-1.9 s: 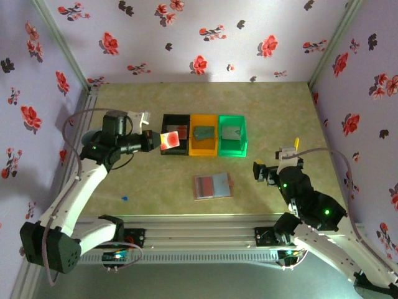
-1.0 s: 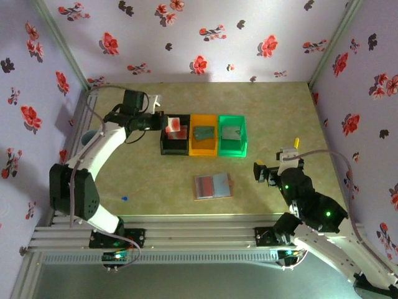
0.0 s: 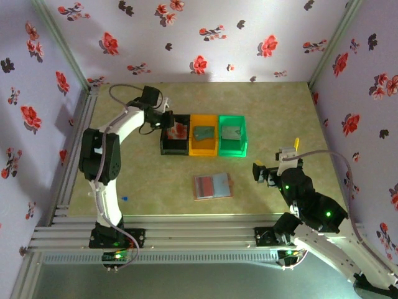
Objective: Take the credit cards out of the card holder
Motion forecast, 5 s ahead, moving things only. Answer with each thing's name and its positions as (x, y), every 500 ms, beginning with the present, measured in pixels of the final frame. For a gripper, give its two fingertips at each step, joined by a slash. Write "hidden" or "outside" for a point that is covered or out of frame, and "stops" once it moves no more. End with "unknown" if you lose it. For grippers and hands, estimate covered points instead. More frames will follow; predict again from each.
robot's left gripper: (173, 124)/(173, 124) (174, 124)/(174, 124) (174, 124)/(174, 124) (173, 124)/(175, 123) (172, 121)/(175, 120) (164, 110)/(182, 108) (151, 96)/(171, 94) (133, 122)/(153, 118) (128, 147)/(149, 142) (137, 172)/(157, 164) (143, 179)/(164, 172)
robot's right gripper: (259, 160)/(285, 157) (258, 161)/(284, 157) (258, 161)/(283, 158) (258, 161)/(283, 158) (258, 161)/(284, 158) (258, 161)/(284, 158) (256, 161)/(281, 157) (250, 163)/(275, 156) (225, 170)/(249, 162) (217, 178)/(236, 176) (225, 186)/(225, 186)

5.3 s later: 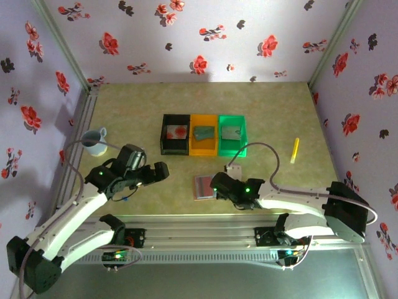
robot's left gripper: (145, 179)/(166, 172) (155, 182)/(175, 174) (170, 183)/(189, 175) (187, 184)/(204, 178) (197, 187)/(213, 181) (198, 189)/(214, 183) (198, 190)/(215, 184) (198, 190)/(215, 185) (199, 191)/(216, 186) stops

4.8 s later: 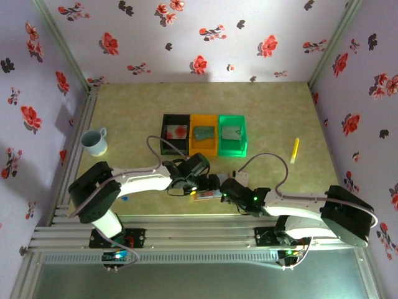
red and white credit card: (205, 186) (205, 186) (205, 186) (205, 186) (205, 186) (205, 186) (206, 186) (208, 185) (211, 185) (214, 186) (217, 185)
robot's left gripper: (198, 190)/(217, 187) (199, 191)/(217, 188) (198, 191)/(216, 188) (198, 191)/(216, 188) (199, 191)/(216, 188) (201, 190)/(216, 188) (201, 190)/(216, 188) (206, 184)/(220, 182) (209, 183)/(222, 180) (212, 183)/(225, 180) (217, 183)/(230, 179)
robot's right gripper: (228, 191)/(228, 191) (228, 191)/(228, 191) (228, 191)/(228, 191) (228, 191)/(228, 191) (228, 191)/(228, 191) (228, 191)/(228, 191) (228, 191)/(228, 191) (228, 191)/(228, 191) (232, 193)/(232, 193) (236, 193)/(236, 193) (238, 192)/(238, 192)

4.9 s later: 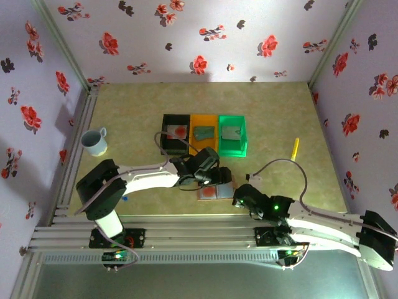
robot's left gripper: (216, 182)/(230, 179) (220, 182)/(233, 179) (217, 181)/(230, 177) (201, 187)/(214, 184) (203, 185)/(214, 182) (205, 185)/(216, 182) (208, 185)/(218, 182) stops
robot's right gripper: (237, 192)/(237, 192) (245, 190)/(245, 190) (246, 190)/(246, 190) (239, 190)/(239, 190) (233, 186)/(233, 186) (232, 183)/(232, 183) (233, 184)/(233, 184) (235, 187)/(235, 187) (237, 184)/(237, 184) (235, 186)/(235, 186) (233, 184)/(233, 184)

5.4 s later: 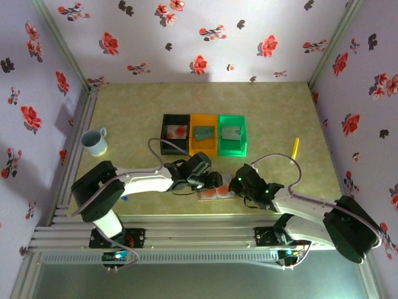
robot's left gripper: (212, 186)/(221, 183) (213, 186)/(222, 183) (215, 185)/(224, 183) (215, 186)/(224, 184) (215, 185)/(224, 183) (216, 186)/(224, 184) (217, 185)/(224, 184) (219, 184)/(223, 183) stops

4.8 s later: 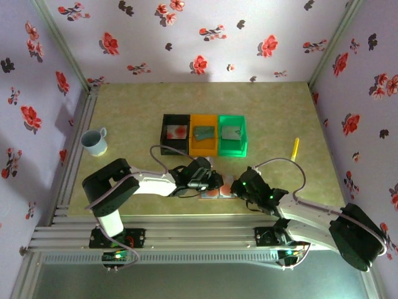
red and white credit card: (226, 186) (226, 186) (226, 186) (225, 186) (221, 182) (216, 180) (205, 182) (197, 184) (200, 181) (202, 179) (206, 181)
robot's left gripper: (222, 183)/(223, 183) (223, 184)/(223, 184) (223, 184)/(223, 184) (222, 183)/(222, 183) (217, 179)/(217, 179) (212, 177)/(212, 177) (200, 179)/(200, 179) (191, 180)/(191, 180) (196, 177)/(196, 177) (197, 176)/(197, 176) (201, 179)/(201, 179)
robot's right gripper: (234, 186)/(234, 186) (234, 186)/(234, 186) (235, 186)/(235, 186) (236, 187)/(236, 187) (236, 187)/(236, 187) (236, 187)/(236, 187) (232, 181)/(234, 182) (218, 175)/(224, 177) (211, 182)/(216, 181) (210, 186)/(215, 185) (210, 186)/(215, 184)

